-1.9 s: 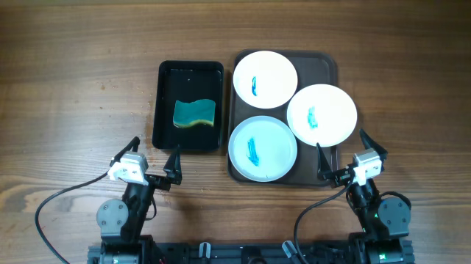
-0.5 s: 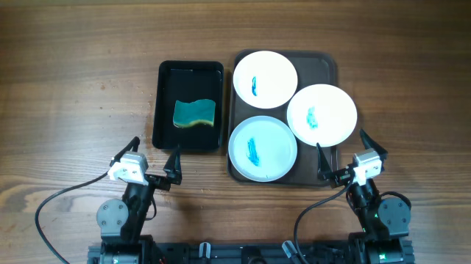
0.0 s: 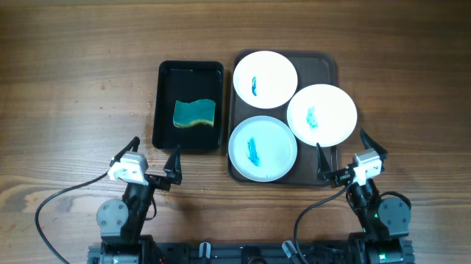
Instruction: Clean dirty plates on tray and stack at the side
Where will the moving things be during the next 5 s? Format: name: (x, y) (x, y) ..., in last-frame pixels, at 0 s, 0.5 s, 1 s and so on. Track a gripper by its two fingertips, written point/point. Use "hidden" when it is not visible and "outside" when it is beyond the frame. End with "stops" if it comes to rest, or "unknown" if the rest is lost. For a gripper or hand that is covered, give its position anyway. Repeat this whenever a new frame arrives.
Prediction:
green and yellow sponge: (194, 114) (194, 114) (194, 114) (194, 114) (194, 114) (191, 112) (183, 108) (171, 102) (195, 106) (221, 115) (228, 127)
light blue plate: (263, 148) (263, 148) (263, 148) (263, 148) (262, 146) (261, 138) (261, 125) (247, 107) (229, 116) (266, 134) (263, 138)
robot's left gripper: (139, 138)/(176, 144) (138, 136)/(176, 143) (136, 120)/(176, 131) (150, 109)/(184, 101) (152, 106)/(185, 99) (173, 110)/(199, 102) (196, 111)/(196, 111) (164, 98)/(164, 98) (189, 103)/(189, 103) (223, 111)/(223, 111) (256, 140)/(257, 140)
robot's right gripper: (319, 143)/(359, 130) (319, 143)/(359, 130) (320, 143)/(365, 119) (301, 104)/(323, 101) (285, 149)/(297, 150) (293, 142)/(293, 143) (293, 142)/(293, 142) (284, 93)/(284, 93) (255, 110)/(255, 110) (297, 149)/(297, 149) (293, 150)/(293, 150)

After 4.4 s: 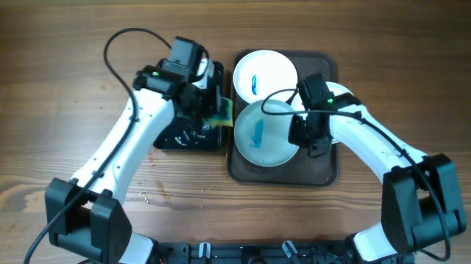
green and yellow sponge: (219, 112) (227, 124) (235, 136) (242, 148) (233, 133) (223, 118) (190, 110) (152, 104) stops
light blue plate: (267, 133) (264, 137) (260, 141) (257, 145) (260, 145) (263, 145) (240, 113) (211, 75) (206, 85) (204, 85) (310, 96)
robot's left gripper: (212, 107)/(212, 107) (264, 141)/(264, 141) (264, 130)/(264, 130) (236, 145)/(237, 145) (274, 158)/(274, 158) (231, 129)/(231, 129) (148, 104)/(148, 104) stops
robot's right gripper: (299, 139)/(299, 140) (296, 150)/(296, 150) (296, 150)/(297, 150) (290, 151)/(290, 151) (293, 150)/(293, 150) (292, 150)/(293, 150) (273, 73)/(274, 73) (224, 61)/(224, 61) (211, 68)/(211, 68) (210, 67)/(210, 67) (288, 44)/(288, 44)

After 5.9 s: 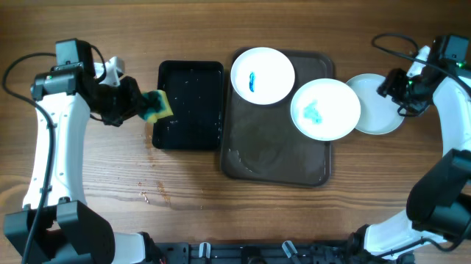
green and yellow sponge: (155, 106) (185, 105) (215, 106) (206, 118) (196, 116) (214, 121) (239, 139) (264, 156) (272, 147) (270, 122) (261, 131)
white plate: (325, 109) (311, 115) (289, 129) (269, 147) (269, 147) (268, 146) (266, 146) (265, 145) (269, 136) (277, 122) (263, 137)
pinkish white plate: (263, 76) (263, 76) (263, 76) (263, 76) (263, 76) (263, 76) (263, 76) (263, 76) (264, 70) (265, 62) (265, 62)
robot's left gripper: (148, 105)/(149, 105) (189, 107)/(189, 106) (208, 101)/(208, 101) (193, 97)/(194, 97) (190, 116)/(190, 116) (241, 109)/(242, 109) (255, 135)/(255, 135) (266, 145)/(266, 145) (237, 144)/(237, 144) (270, 116)/(270, 116) (254, 131)/(254, 131)
robot's right gripper: (378, 91)/(396, 101) (354, 112)/(357, 113) (315, 136)/(315, 136) (300, 136)/(311, 137) (299, 137)/(308, 138) (298, 141)/(299, 141) (292, 142)/(293, 142) (295, 144)/(295, 144) (289, 145)/(289, 145) (302, 142)/(302, 142) (293, 145)/(294, 145)

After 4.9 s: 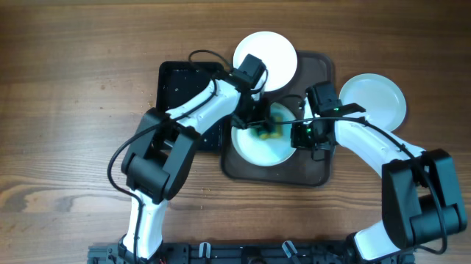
green and yellow sponge: (269, 128) (235, 136) (190, 120) (159, 113) (139, 113) (135, 113) (135, 113) stops
white plate: (264, 134) (260, 138) (249, 104) (206, 76) (197, 77) (195, 82) (229, 73) (292, 76) (355, 97) (372, 103) (372, 103)
pinkish white plate: (265, 62) (265, 62) (265, 62) (265, 62) (265, 62) (265, 62) hidden hidden (265, 62) (270, 78) (278, 107)
robot's left gripper: (267, 123)/(267, 123) (233, 127)/(233, 127) (170, 103)/(170, 103) (153, 110)/(153, 110) (129, 111)/(129, 111) stops
robot's right gripper: (297, 143)/(297, 143) (296, 144)/(296, 144) (313, 100)/(313, 100) (236, 59)/(237, 59) (215, 63)/(215, 63) (208, 62)/(208, 61) (228, 75)/(228, 75) (423, 95)/(424, 96) (354, 63)/(371, 67) (295, 72)/(295, 71) (311, 115)/(311, 115)

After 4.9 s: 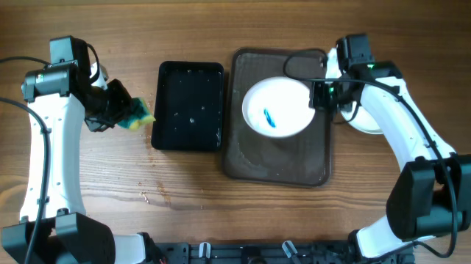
green and yellow sponge: (136, 114) (155, 119) (174, 123) (193, 127) (194, 127) (188, 133) (218, 104) (241, 117) (255, 131) (256, 132) (256, 116)
pinkish white plate: (278, 107) (276, 107) (274, 108) (272, 108) (273, 111) (276, 120) (270, 126) (267, 128) (264, 126) (263, 120) (265, 116)
black water tub: (188, 106) (188, 107) (188, 107) (188, 107) (187, 110) (183, 117) stops
robot's left gripper: (129, 113)/(130, 112) (131, 112)/(131, 112) (181, 106)/(182, 106) (190, 124)/(190, 124) (190, 119)/(190, 119) (186, 129)/(186, 129) (253, 95)/(253, 95) (246, 113)/(246, 113) (273, 135)/(273, 135) (234, 127)/(234, 127) (271, 112)/(271, 112)
robot's right gripper: (312, 106)/(312, 106) (287, 132)/(295, 136) (310, 125)/(327, 126) (309, 111)/(329, 112) (299, 115)/(301, 115) (307, 126)/(307, 126) (300, 124)/(300, 124) (294, 126)/(294, 126) (296, 126)/(296, 126) (288, 127)/(289, 127) (295, 125)/(295, 125)

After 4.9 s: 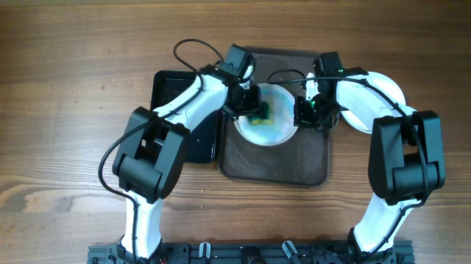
green and yellow sponge: (258, 114) (245, 124) (259, 135) (257, 136) (211, 117) (188, 118) (185, 130) stops
pinkish white plate: (266, 114) (260, 121) (258, 127) (260, 127) (260, 125) (263, 126) (243, 108) (203, 77) (199, 74) (217, 62) (237, 50)
robot's left gripper: (258, 110)/(258, 110) (255, 126)/(255, 126) (252, 120)/(252, 120) (263, 145)/(263, 145) (227, 108)/(227, 108) (176, 132)/(190, 128) (105, 114)/(139, 91) (93, 121)/(125, 95) stops
robot's right gripper: (296, 125)/(296, 125) (291, 127)/(291, 127) (291, 128)/(291, 128) (292, 128)/(292, 128) (290, 128)/(290, 128) (290, 128)/(290, 128) (294, 91)/(295, 91) (225, 57)/(225, 57) (215, 55)/(215, 54) (207, 54)/(207, 54) (239, 53)/(239, 53)

